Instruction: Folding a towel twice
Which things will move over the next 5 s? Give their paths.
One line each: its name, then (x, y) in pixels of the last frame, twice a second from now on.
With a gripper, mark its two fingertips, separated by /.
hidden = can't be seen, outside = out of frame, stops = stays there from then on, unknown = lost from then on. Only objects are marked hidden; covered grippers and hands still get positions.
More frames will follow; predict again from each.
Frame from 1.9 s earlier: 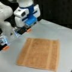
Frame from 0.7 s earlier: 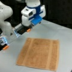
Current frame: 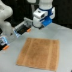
gripper: (41, 29)/(48, 25) (45, 32)/(52, 28) (47, 33)/(54, 30) (50, 35)/(57, 32) (54, 38)/(61, 34) (55, 38)/(61, 35) (55, 39)/(61, 35) (56, 41)/(63, 37) (56, 41)/(62, 37) (55, 41)/(61, 37) (55, 43)/(61, 40)

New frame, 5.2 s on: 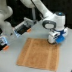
brown towel: (40, 54) (40, 54) (40, 53) (42, 53) (42, 52) (42, 51) (42, 50) (41, 51) (39, 51) (38, 51) (35, 51)
gripper: (55, 43)/(61, 40) (55, 43)/(61, 40) (55, 42)/(61, 39) (57, 41)/(59, 41) (58, 41)/(58, 41) (56, 37)/(57, 36) (54, 34)/(54, 34) (51, 33)/(52, 33) (47, 33)/(48, 32) (43, 33)/(44, 33) (36, 34)/(37, 34)

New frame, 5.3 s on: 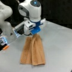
brown towel: (33, 51) (32, 49) stops
gripper: (35, 33)/(35, 32) (32, 32)/(33, 31) (30, 33)/(31, 33) (29, 34)/(30, 34) (27, 35)/(33, 33) (27, 35)/(34, 31) (29, 32)/(36, 29) (31, 33)/(38, 30) (32, 34)/(39, 32) (34, 36)/(41, 33) (36, 36)/(42, 34)

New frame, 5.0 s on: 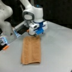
gripper: (36, 36)/(42, 34) (36, 36)/(42, 33) (35, 36)/(42, 34) (35, 38)/(41, 35) (34, 38)/(41, 36) (34, 38)/(41, 36) (35, 38)/(40, 36) (37, 37)/(38, 37) (37, 36)/(37, 36) (35, 33)/(36, 33) (36, 33)/(36, 33)

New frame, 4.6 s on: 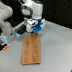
brown towel: (31, 49) (32, 50) (33, 51) (33, 51) (33, 52) (34, 54) (34, 55) (34, 55) (34, 56) (34, 56) (34, 57)
gripper: (35, 33)/(36, 33) (36, 33)/(36, 33) (34, 34)/(34, 34) (34, 35)/(34, 34) (33, 35)/(33, 35) (35, 41)/(35, 40) (35, 45)/(35, 44) (35, 46)/(35, 46) (36, 51)/(36, 51) (37, 55)/(37, 54) (38, 57)/(38, 56)

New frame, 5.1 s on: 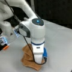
gripper: (38, 57)/(38, 57) (36, 61)/(36, 61) (38, 63)/(38, 63) (38, 65)/(38, 63) (38, 68)/(38, 61) (37, 68)/(37, 59) (34, 66)/(34, 56) (32, 64)/(33, 54) (31, 61)/(34, 52) (32, 57)/(37, 48) (34, 52)/(40, 45)

